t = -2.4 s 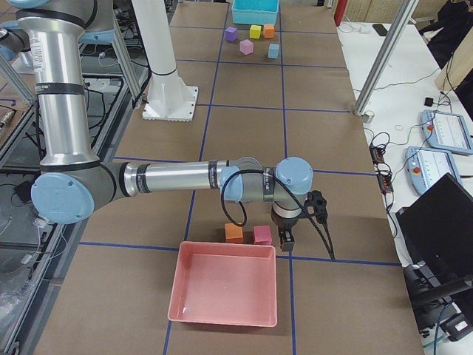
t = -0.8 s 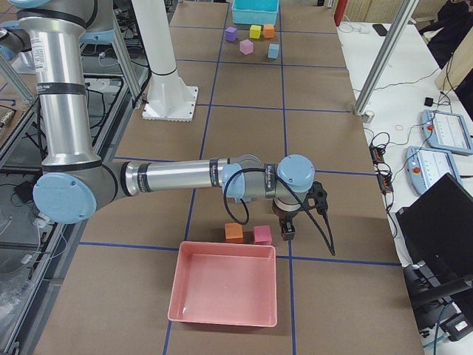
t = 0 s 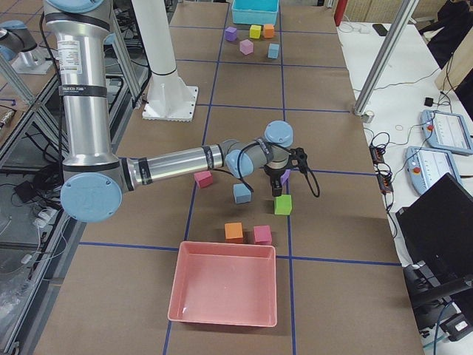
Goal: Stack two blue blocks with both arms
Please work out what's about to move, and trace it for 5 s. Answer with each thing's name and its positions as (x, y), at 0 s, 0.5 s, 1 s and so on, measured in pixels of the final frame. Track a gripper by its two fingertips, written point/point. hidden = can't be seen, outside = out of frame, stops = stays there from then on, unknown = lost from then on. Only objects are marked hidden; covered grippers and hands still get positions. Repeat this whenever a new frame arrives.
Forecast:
light blue block: (242, 193) (242, 193) (242, 193) (242, 193) (242, 193) (242, 193) (242, 193) (242, 193) (242, 192) (245, 187) (250, 170)
robot's right gripper: (271, 174)/(275, 194) (254, 177)/(257, 197) (248, 175)/(251, 194) (243, 179)/(246, 197) (239, 183)/(242, 201) (238, 183)/(241, 201) (240, 183)/(244, 200) (241, 183)/(245, 200) (242, 186)/(245, 199) (243, 186)/(245, 196) (257, 164)/(259, 174)

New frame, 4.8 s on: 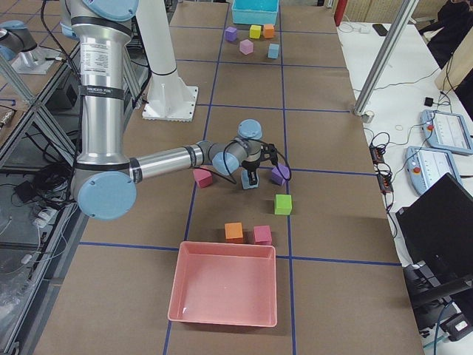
light blue block: (250, 179) (250, 150) (251, 121) (252, 106) stops
robot's right gripper: (251, 173)/(253, 183) (264, 142)/(265, 151) (254, 113)/(254, 122) (254, 100)/(253, 107) (256, 101)/(255, 107) (257, 100)/(257, 107) (256, 101)/(255, 108) (255, 101)/(254, 108) (255, 98)/(254, 109) (270, 100)/(270, 113) (300, 134)/(304, 151)

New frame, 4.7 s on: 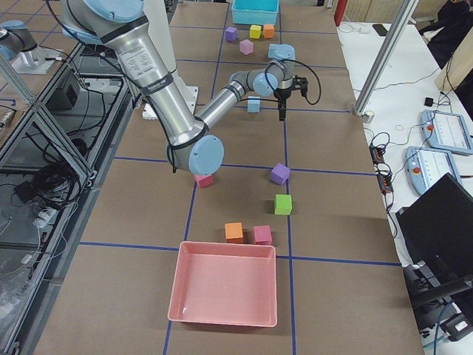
robot's left gripper: outside outside (284, 22)/(283, 27) (284, 37)/(281, 43) (282, 39)/(279, 45) (279, 38)/(277, 44) (277, 41)/(275, 47) (275, 43)/(274, 50) (274, 44)/(273, 51) (273, 46)/(271, 53) (273, 47)/(271, 55)
robot's right gripper: (284, 109)/(285, 124) (304, 157)/(311, 177) (295, 199)/(302, 223) (288, 220)/(292, 248) (283, 227)/(287, 256) (279, 232)/(282, 261) stops

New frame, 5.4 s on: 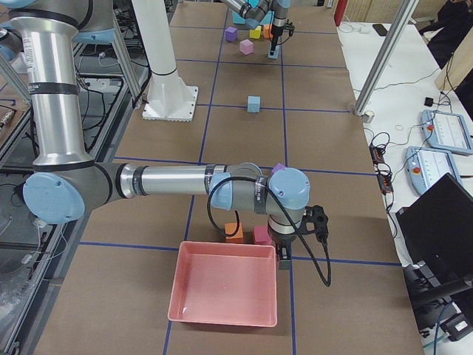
light blue block: (273, 51) (274, 51) (274, 52) (274, 57) (266, 66) (260, 76) (258, 85) (257, 89) (256, 92) stops
robot's left gripper: (272, 49)/(271, 55) (272, 51)/(271, 56) (274, 52)/(273, 56) (276, 51)/(277, 55) (264, 64)/(266, 68) (256, 75)/(257, 80) (257, 85)/(257, 91) (256, 89)/(255, 95) (253, 92)/(252, 98) stops

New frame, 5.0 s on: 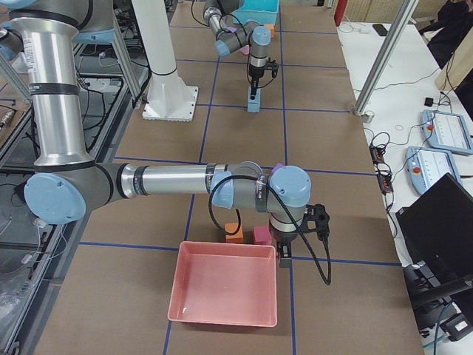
robot's left gripper: (253, 93)/(252, 100) (253, 94)/(252, 100) (253, 94)/(252, 100) (253, 92)/(252, 100) (258, 82)/(257, 91) (276, 43)/(274, 49) (280, 6)/(278, 11) outside/(275, 0) stops

